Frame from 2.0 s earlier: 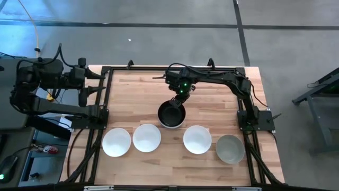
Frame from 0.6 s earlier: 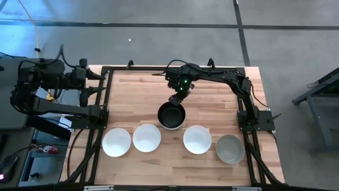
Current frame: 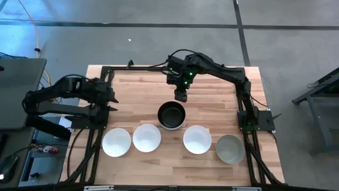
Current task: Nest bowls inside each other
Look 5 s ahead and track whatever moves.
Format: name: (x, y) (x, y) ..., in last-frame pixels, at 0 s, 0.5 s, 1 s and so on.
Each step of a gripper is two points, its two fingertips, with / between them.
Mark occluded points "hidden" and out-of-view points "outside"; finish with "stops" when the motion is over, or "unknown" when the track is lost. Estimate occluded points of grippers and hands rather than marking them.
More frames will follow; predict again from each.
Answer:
white bowl: (117, 142) (117, 142) (117, 142) (117, 142) (117, 142) (117, 142) (119, 143) (123, 139) (129, 129) (146, 116) (154, 114)
robot's left gripper: (118, 103)/(117, 110) (115, 109)/(115, 115) (117, 117)/(117, 122) (119, 123)/(119, 129) (119, 123)/(119, 130) (120, 128)/(120, 131) (120, 129)/(120, 129) (123, 127)/(123, 127) (128, 115)/(128, 115) (143, 101)/(143, 101) (165, 98)/(165, 98)
robot's right gripper: (176, 98)/(177, 93) (178, 92)/(177, 87) (195, 88)/(193, 82) (213, 87)/(210, 80) (215, 90)/(211, 83) (215, 90)/(212, 83) (215, 90)/(212, 83) (216, 91)/(212, 84) (216, 91)/(212, 84) (216, 91)/(213, 85) (218, 93)/(214, 87)

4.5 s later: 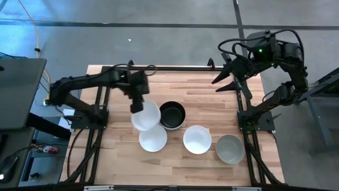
white bowl: (146, 116) (154, 114) (162, 113) (170, 112) (170, 111) stops
robot's left gripper: (143, 101)/(143, 101) (165, 98)/(165, 98) (171, 99)/(171, 99) (169, 99)/(169, 99) (168, 99)/(168, 99) (168, 102)/(168, 102) (171, 97)/(171, 97) (171, 98)/(171, 99) (167, 94)/(167, 99) (158, 83)/(158, 90) (148, 92)/(148, 99)
robot's right gripper: (216, 91)/(213, 85) (218, 93)/(214, 87) (219, 94)/(215, 88) (219, 94)/(215, 88) (219, 94)/(215, 88) (219, 94)/(215, 88) (219, 94)/(215, 88) (219, 95)/(216, 88) (220, 95)/(216, 89) (232, 90)/(229, 83) (254, 93)/(252, 85)

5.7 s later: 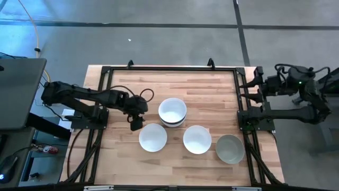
white bowl: (153, 137) (153, 137) (153, 137) (148, 140) (148, 136) (154, 118) (164, 108) (171, 109) (172, 111) stops
robot's left gripper: (144, 114)/(145, 121) (144, 118)/(145, 123) (146, 125)/(147, 130) (148, 127)/(148, 128) (147, 123)/(147, 123) (149, 107)/(149, 107) (161, 93)/(161, 93) (169, 95)/(169, 95) (169, 98)/(169, 98) (171, 99)/(171, 99) (172, 104)/(172, 104)
robot's right gripper: (238, 95)/(237, 88) (240, 92)/(239, 85) (239, 93)/(238, 86) (238, 95)/(237, 88) (238, 95)/(237, 88) (236, 98)/(235, 91) (233, 99)/(231, 93) (233, 101)/(231, 95) stops

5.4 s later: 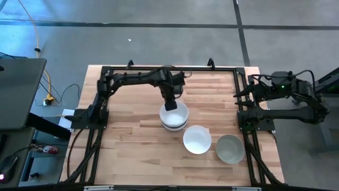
robot's left gripper: (172, 101)/(172, 101) (172, 100)/(172, 100) (172, 101)/(173, 106) (172, 94)/(172, 101) (174, 111)/(174, 114) (178, 117)/(178, 117) (168, 109)/(167, 112) (138, 96)/(137, 101) (124, 92)/(124, 97) stops
robot's right gripper: (233, 103)/(232, 97) (233, 103)/(232, 97) (233, 103)/(232, 97) (233, 103)/(232, 97) (233, 103)/(232, 97) (233, 103)/(232, 97) (227, 109)/(227, 104) (214, 116)/(214, 113) (209, 126)/(209, 122) (206, 128)/(207, 124) (205, 132)/(206, 128)

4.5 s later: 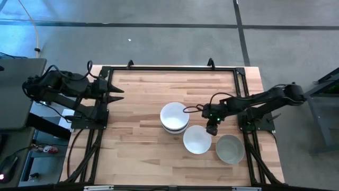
white bowl: (197, 140) (197, 142) (196, 142) (199, 144) (201, 143) (199, 137) (191, 121) (179, 114) (176, 114) (175, 116) (175, 118)
robot's left gripper: (124, 93)/(124, 98) (124, 93)/(124, 98) (124, 93)/(124, 98) (124, 93)/(124, 98) (124, 93)/(124, 98) (125, 92)/(124, 97) (125, 92)/(124, 97) (123, 93)/(123, 98) (120, 92)/(120, 97) (118, 94)/(118, 99) (115, 92)/(115, 97)
robot's right gripper: (206, 128)/(207, 124) (205, 132)/(206, 128) (203, 134)/(204, 130) (203, 135)/(203, 132) (203, 133)/(203, 133) (201, 127)/(201, 127) (197, 108)/(197, 108) (184, 101)/(184, 101) (181, 102)/(181, 102) (180, 105)/(180, 105) (180, 107)/(180, 107)

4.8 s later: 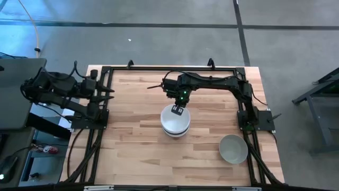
gray-green bowl: (234, 149) (234, 149) (234, 149) (234, 149) (234, 149) (234, 149) (233, 149) (227, 147) (216, 142) (212, 135) (205, 125)
robot's left gripper: (115, 92)/(115, 97) (115, 92)/(115, 97) (115, 92)/(115, 97) (115, 91)/(115, 96) (119, 92)/(119, 97) (123, 94)/(123, 99) (123, 94)/(123, 99) stops
robot's right gripper: (180, 107)/(180, 107) (179, 109)/(181, 106) (189, 109)/(192, 103) (210, 125)/(211, 119) (228, 135)/(231, 129) (231, 137)/(233, 131) (232, 136)/(233, 130) (226, 135)/(226, 135) (223, 131)/(223, 131) (220, 124)/(220, 124) (215, 117)/(215, 117)

